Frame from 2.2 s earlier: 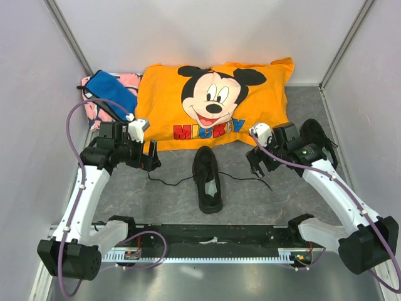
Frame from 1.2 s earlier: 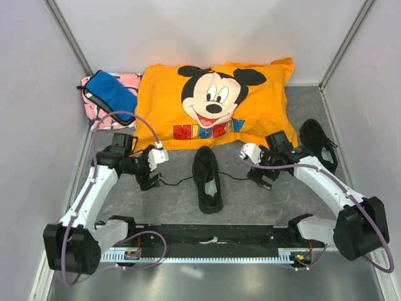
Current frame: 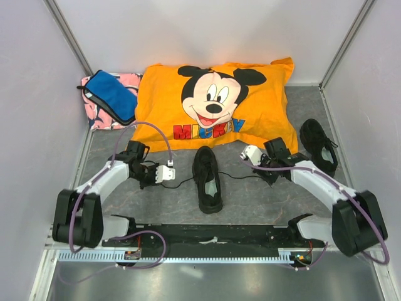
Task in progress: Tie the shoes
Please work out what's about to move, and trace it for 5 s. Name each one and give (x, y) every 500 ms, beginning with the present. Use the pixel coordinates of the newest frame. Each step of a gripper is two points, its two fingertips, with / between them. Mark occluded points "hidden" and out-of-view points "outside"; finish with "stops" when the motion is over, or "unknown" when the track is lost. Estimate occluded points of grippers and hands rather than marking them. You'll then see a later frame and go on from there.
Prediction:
black shoelace: (209, 177) (200, 168) (185, 176) (182, 184) (186, 179) (191, 170) (191, 172) (190, 174) stops
robot's left gripper: (159, 184)/(159, 184) (158, 176)/(158, 176) (156, 195)/(156, 195) (157, 198)/(157, 198) (164, 181)/(164, 181) (178, 142)/(178, 142) (174, 145)/(178, 149) (170, 163)/(172, 174) (177, 189)/(174, 200) (181, 185)/(177, 192) (183, 190)/(179, 196)
robot's right gripper: (262, 178)/(262, 178) (231, 135)/(231, 135) (180, 167)/(180, 167) (162, 190)/(164, 182) (182, 148)/(188, 135) (223, 160)/(229, 153) (227, 165)/(231, 159) (227, 165)/(231, 159) (228, 167)/(232, 160) (230, 171)/(234, 162) (230, 171)/(234, 163)

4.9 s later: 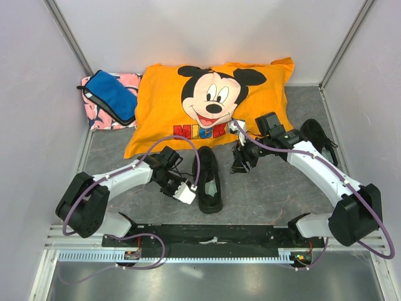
black shoelace: (189, 176) (189, 176) (190, 174) (194, 170) (196, 169) stops
robot's left gripper: (183, 190)/(179, 196) (181, 195)/(181, 195) (190, 190)/(190, 190) (201, 174)/(201, 174) (202, 172)/(202, 172) (202, 174)/(202, 174) (205, 175)/(205, 175) (207, 172)/(207, 172) (208, 174)/(208, 174) (209, 170)/(209, 170) (210, 166)/(210, 166)
robot's right gripper: (230, 171)/(234, 163) (230, 171)/(234, 163) (231, 167)/(235, 160) (226, 158)/(227, 156) (218, 159)/(220, 157) (213, 165)/(214, 163) (212, 166)/(213, 164) (211, 165)/(212, 163) (211, 165)/(212, 163) (211, 165)/(211, 164) (215, 159)/(217, 157)

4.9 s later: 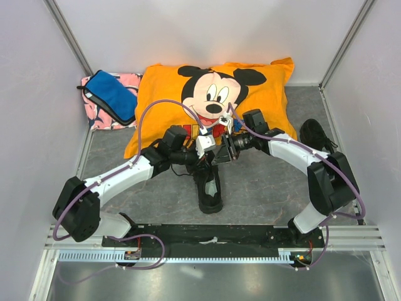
black shoelace: (196, 167) (196, 167) (196, 167) (196, 167) (196, 167) (198, 167) (201, 167) (202, 168) (202, 168) (203, 168) (207, 164)
robot's left gripper: (210, 166)/(210, 166) (210, 167)/(210, 167) (211, 167)/(211, 167) (211, 167)/(211, 167) (212, 166)/(212, 166) (193, 161)/(196, 174) (186, 169)/(185, 182) (178, 180)/(178, 180) (166, 186)/(166, 186) (162, 190)/(162, 190) (196, 169)/(196, 169)
robot's right gripper: (213, 162)/(214, 161) (214, 157)/(216, 156) (211, 158)/(213, 158) (212, 162)/(214, 162) (212, 162)/(212, 162) (214, 159)/(214, 159) (218, 155)/(218, 155) (222, 157)/(222, 157) (228, 151)/(228, 151) (242, 145)/(242, 145) (227, 147)/(227, 147)

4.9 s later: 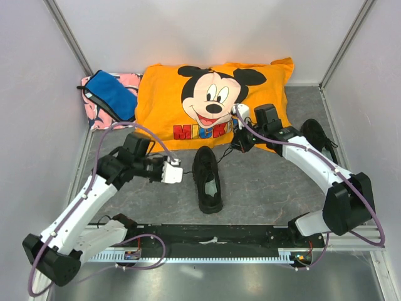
black shoelace: (204, 164) (216, 164) (214, 166) (214, 166) (214, 166) (215, 167) (220, 175) (219, 178) stops
robot's left gripper: (178, 173)/(178, 173) (232, 178)/(232, 178) (215, 158)/(217, 173) (205, 163)/(203, 174) (209, 166)/(206, 172) (209, 164)/(209, 164) (226, 155)/(225, 168) (190, 151)/(194, 162) (196, 154)/(198, 163) (198, 156)/(198, 156) (196, 159)/(196, 159)
robot's right gripper: (230, 146)/(230, 146) (223, 146)/(223, 146) (221, 144)/(221, 144) (220, 145)/(220, 145) (220, 146)/(220, 146) (220, 146)/(220, 146) (217, 146)/(217, 146) (204, 146)/(204, 146) (197, 150)/(197, 150) (203, 152)/(205, 146) (240, 196)/(241, 181)

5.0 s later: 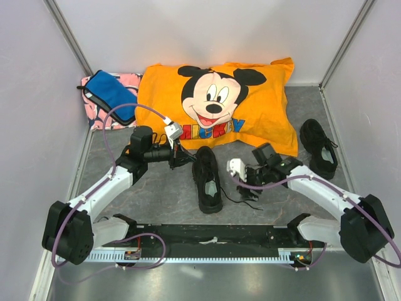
black shoelace: (216, 179) (216, 179) (218, 176) (219, 171) (215, 167) (216, 170) (217, 175) (215, 179) (213, 179) (212, 177) (215, 169)
robot's left gripper: (196, 159)/(196, 159) (196, 159)/(196, 159) (193, 160)/(193, 160) (182, 161)/(182, 161) (177, 149)/(177, 149) (169, 147)/(169, 147) (165, 158)/(165, 158) (189, 175)/(189, 175) (196, 169)/(196, 169) (197, 167)/(197, 167) (174, 150)/(174, 150)
robot's right gripper: (240, 198)/(241, 184) (236, 207)/(234, 195) (241, 193)/(241, 193) (261, 173)/(261, 173) (259, 169)/(259, 169) (267, 176)/(267, 176) (261, 184)/(261, 184) (234, 193)/(234, 193) (222, 196)/(222, 196) (222, 197)/(222, 197) (253, 172)/(253, 172)

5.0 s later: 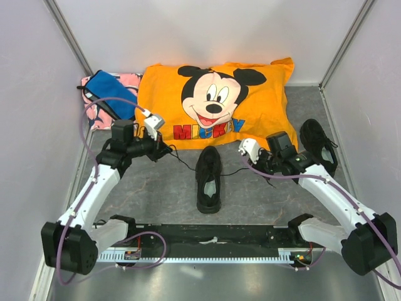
black shoelace: (216, 168) (216, 170) (217, 172) (218, 174) (217, 173) (215, 172) (214, 177) stops
robot's left gripper: (172, 149)/(172, 149) (156, 151)/(156, 151) (155, 161)/(155, 161) (153, 167)/(153, 167) (153, 167)/(153, 167) (156, 164)/(156, 164) (158, 164)/(163, 166) (161, 159)/(166, 167) (183, 163)/(183, 176) (191, 164)/(189, 176) (196, 172)/(194, 179)
robot's right gripper: (254, 171)/(254, 171) (263, 174)/(263, 174) (272, 175)/(272, 175) (270, 179)/(270, 179) (268, 176)/(268, 176) (262, 177)/(262, 177) (258, 179)/(260, 172) (263, 184)/(267, 169) (253, 164)/(265, 146) (242, 173)/(247, 153) (245, 182)/(248, 162)

